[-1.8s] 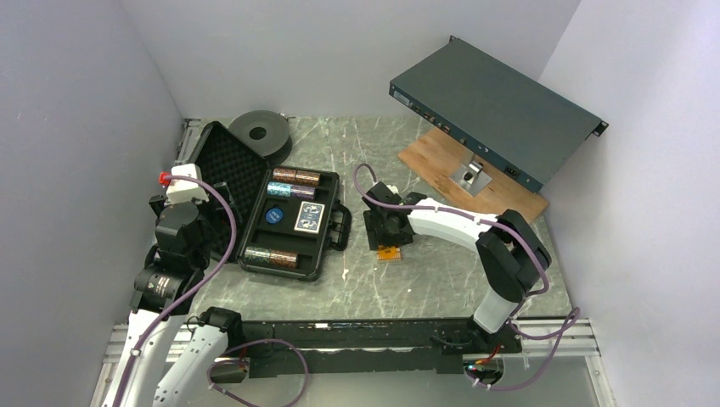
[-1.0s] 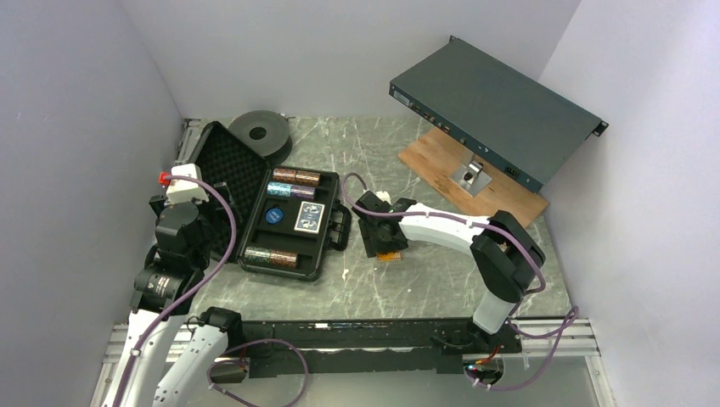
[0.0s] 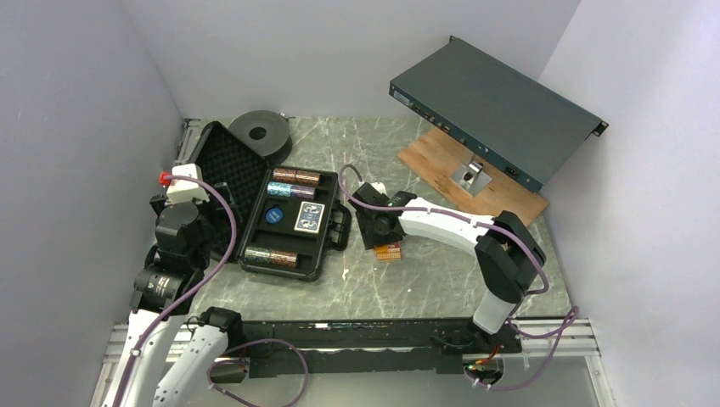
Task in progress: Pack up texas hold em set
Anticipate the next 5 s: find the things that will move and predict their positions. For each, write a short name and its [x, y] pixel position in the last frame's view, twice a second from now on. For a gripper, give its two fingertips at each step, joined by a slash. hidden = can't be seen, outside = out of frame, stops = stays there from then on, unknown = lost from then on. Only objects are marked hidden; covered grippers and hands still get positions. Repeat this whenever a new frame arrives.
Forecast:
orange round button: [382, 245] [372, 234] [353, 223] [329, 215] [305, 214] [284, 213] [279, 213] stops
robot's left gripper: [189, 204]/[229, 196] [189, 204]/[229, 196] [188, 204]/[229, 196] [186, 205]/[226, 196] [179, 207]/[220, 197] [165, 214]/[206, 199] stops
robot's right gripper: [372, 245]/[388, 241] [363, 232]/[379, 227] [348, 217]/[364, 212] [313, 210]/[328, 205] [286, 210]/[301, 204] [275, 215]/[289, 208] [268, 215]/[282, 209] [268, 217]/[281, 211] [268, 217]/[281, 210] [263, 220]/[282, 208] [266, 215]/[284, 204]

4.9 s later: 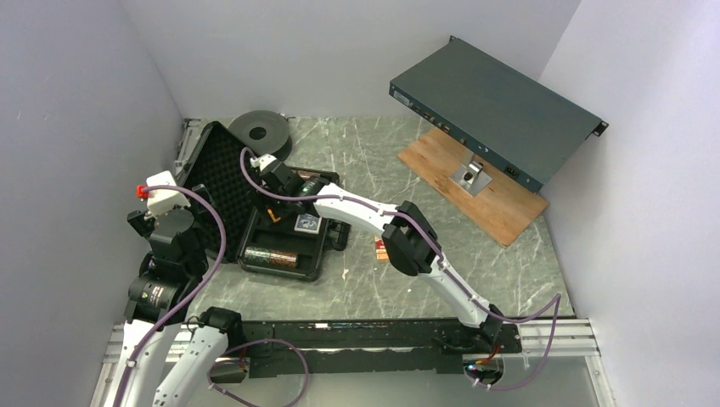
robot's left gripper: [163, 216]/[203, 199] [163, 216]/[204, 199] [163, 215]/[204, 199] [164, 215]/[205, 199] [166, 212]/[208, 197] [173, 209]/[214, 197] [179, 207]/[220, 197] [181, 207]/[222, 197] stops
robot's right gripper: [264, 217]/[284, 205] [266, 208]/[274, 204] [270, 213]/[277, 209] [272, 216]/[284, 208] [291, 205]/[318, 190] [340, 227]/[372, 215] [369, 250]/[401, 243] [371, 254]/[403, 247] [378, 247]/[409, 241] [372, 246]/[402, 239] [376, 246]/[397, 241]

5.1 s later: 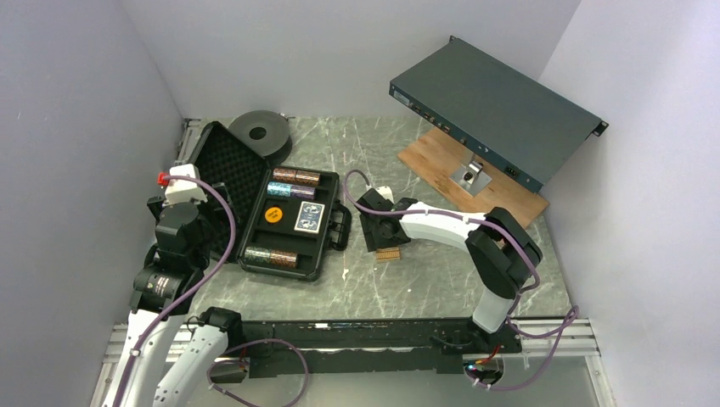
red and gold card box: [387, 245] [379, 231] [363, 215] [338, 205] [310, 205] [286, 204] [274, 205] [273, 207] stops
robot's right gripper: [376, 246]/[397, 241] [367, 229]/[389, 224] [352, 214]/[374, 209] [326, 203]/[347, 199] [299, 207]/[319, 204] [273, 207]/[293, 207] [260, 199]/[280, 202] [261, 201]/[281, 206] [264, 205]/[285, 211] stops

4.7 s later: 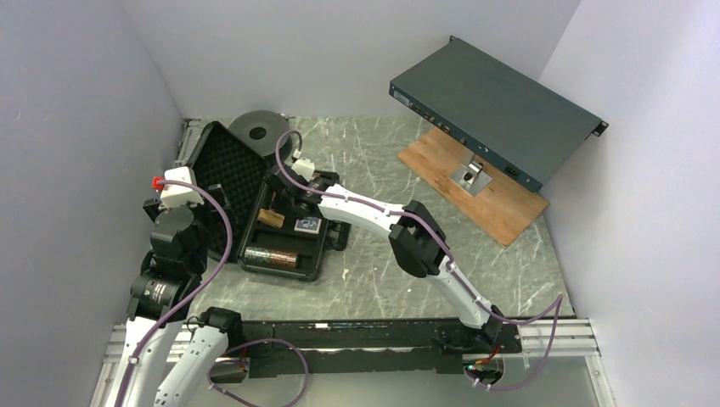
robot's left gripper: [183, 206]/[224, 196] [183, 206]/[224, 197] [183, 206]/[224, 197] [183, 206]/[224, 197] [183, 206]/[224, 196] [185, 206]/[226, 197] [193, 210]/[228, 200] [227, 209]/[247, 202] [245, 200]/[253, 197] [257, 201]/[260, 200] [258, 205]/[263, 203]
robot's right gripper: [266, 205]/[287, 211] [267, 205]/[287, 211] [267, 205]/[288, 211] [264, 204]/[291, 212] [273, 205]/[304, 208] [328, 170]/[360, 168] [353, 191]/[382, 184] [355, 184]/[384, 177] stops

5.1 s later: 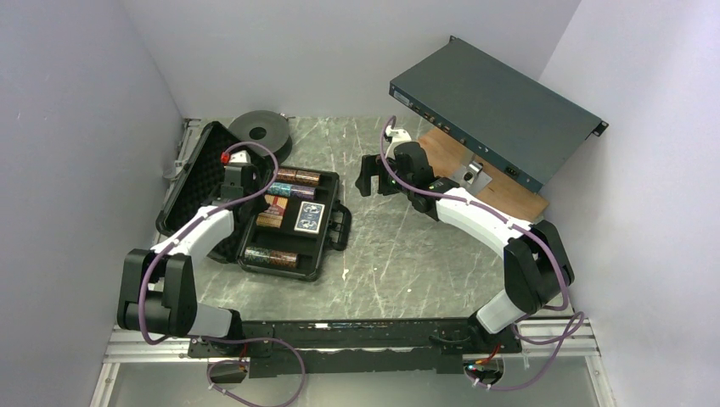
robot's left gripper: [259, 205]/[264, 203] [261, 206]/[265, 205] [261, 210]/[273, 205] [259, 219]/[275, 214] [264, 217]/[276, 214] [265, 216]/[280, 213] [240, 205]/[273, 199] [187, 196]/[228, 188] [145, 181]/[184, 164] [140, 179]/[165, 161] [153, 196]/[174, 180]
robot's right gripper: [357, 183]/[386, 178] [358, 182]/[386, 178] [358, 184]/[386, 179] [357, 186]/[385, 181] [357, 186]/[384, 181] [356, 187]/[384, 182] [356, 187]/[383, 182] [352, 190]/[379, 184] stops

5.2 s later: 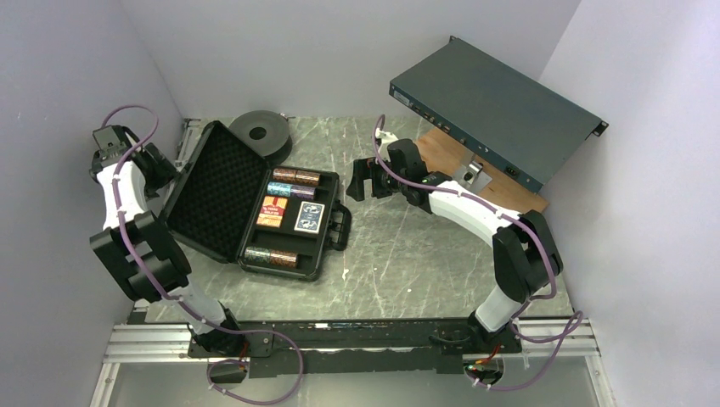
black poker case: [253, 206] [255, 206] [259, 205] [264, 205] [274, 207] [281, 210] [285, 213] [289, 219] stops
robot's left gripper: [158, 193]/[178, 178] [165, 187]/[185, 173] [177, 182]/[198, 168] [190, 177]/[211, 164] [209, 173]/[230, 162] [231, 168]/[253, 161] [232, 165]/[254, 160] [242, 183]/[265, 180] [273, 201]/[288, 202] [292, 212]/[292, 212] [299, 218]/[299, 218]
robot's right gripper: [348, 191]/[374, 185] [348, 191]/[371, 186] [297, 204]/[305, 198] [269, 196]/[271, 195] [266, 198]/[267, 197] [269, 199]/[270, 198] [289, 202]/[290, 202] [354, 179]/[354, 178] [344, 185]/[351, 182] [359, 210]/[367, 207] [361, 219]/[364, 218]

